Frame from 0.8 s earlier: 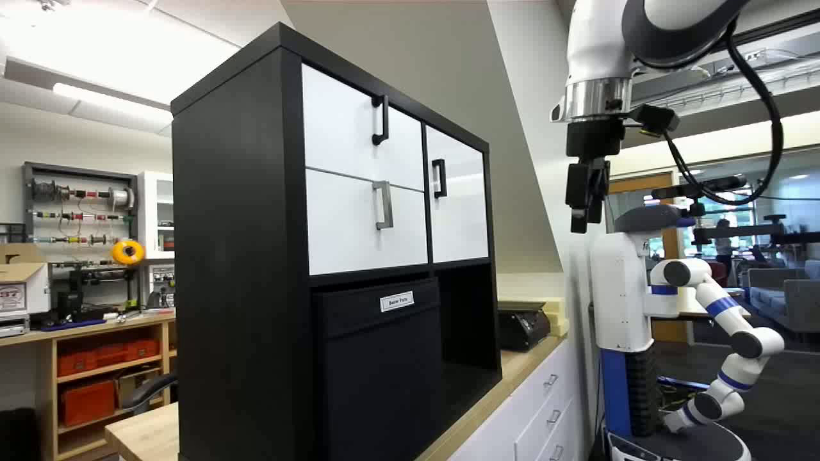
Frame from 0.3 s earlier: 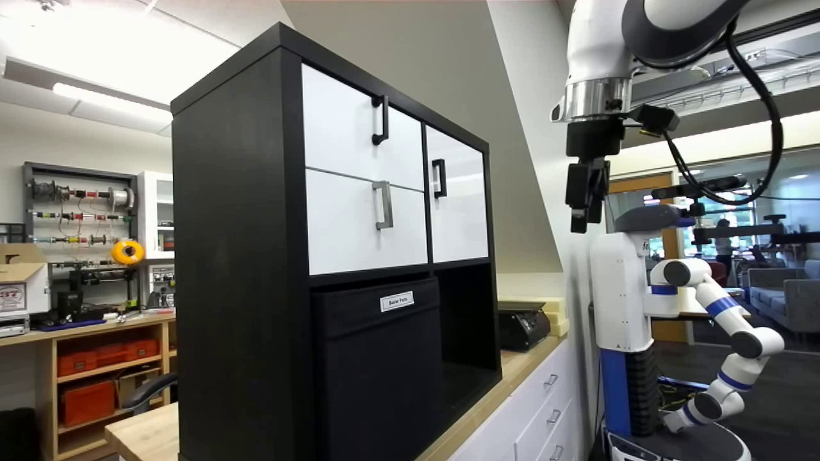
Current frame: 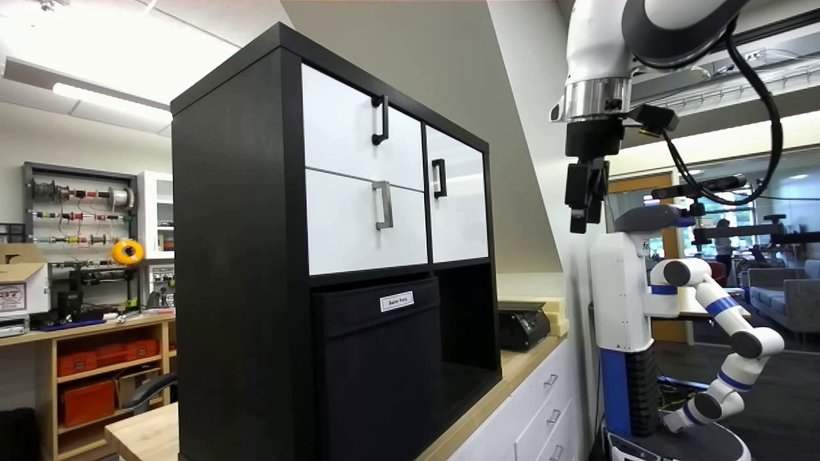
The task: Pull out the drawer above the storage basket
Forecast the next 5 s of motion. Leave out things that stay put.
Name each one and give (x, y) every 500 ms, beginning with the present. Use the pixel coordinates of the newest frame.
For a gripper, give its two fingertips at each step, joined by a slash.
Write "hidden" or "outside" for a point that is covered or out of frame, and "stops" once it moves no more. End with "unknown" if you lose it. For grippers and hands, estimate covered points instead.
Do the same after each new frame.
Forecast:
gripper: (591, 223)/(578, 232) (574, 223)/(561, 231) (528, 210)/(511, 214) (484, 205)/(464, 208) (450, 204)/(426, 204) (425, 202)/(399, 199) (410, 201)/(382, 197) (394, 203)/(372, 200) (383, 201)/(375, 201) (383, 201)/(379, 201) (392, 199)/(388, 199)

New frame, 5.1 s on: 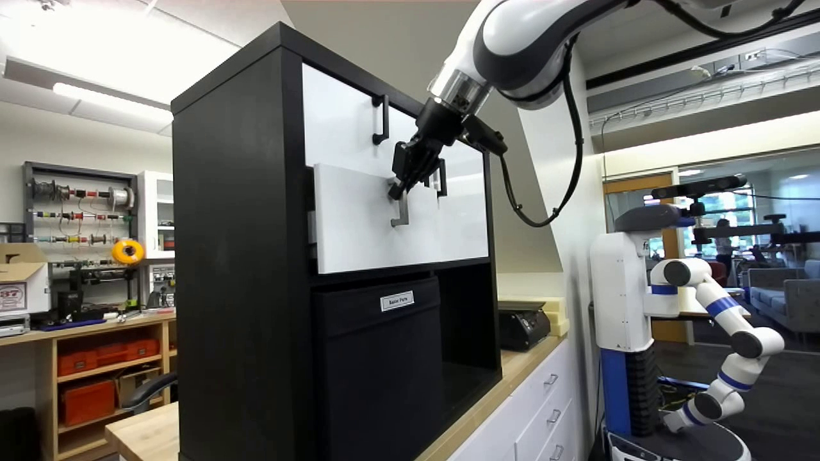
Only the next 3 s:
white drawer with silver handle: (373, 222) (392, 219) (409, 216) (419, 214) stops
gripper: (398, 198)/(394, 197) (426, 193)/(422, 192) (454, 189)/(451, 188) (474, 190)/(470, 189) (518, 238)/(508, 241) (565, 241)/(557, 248) (584, 234)/(580, 240)

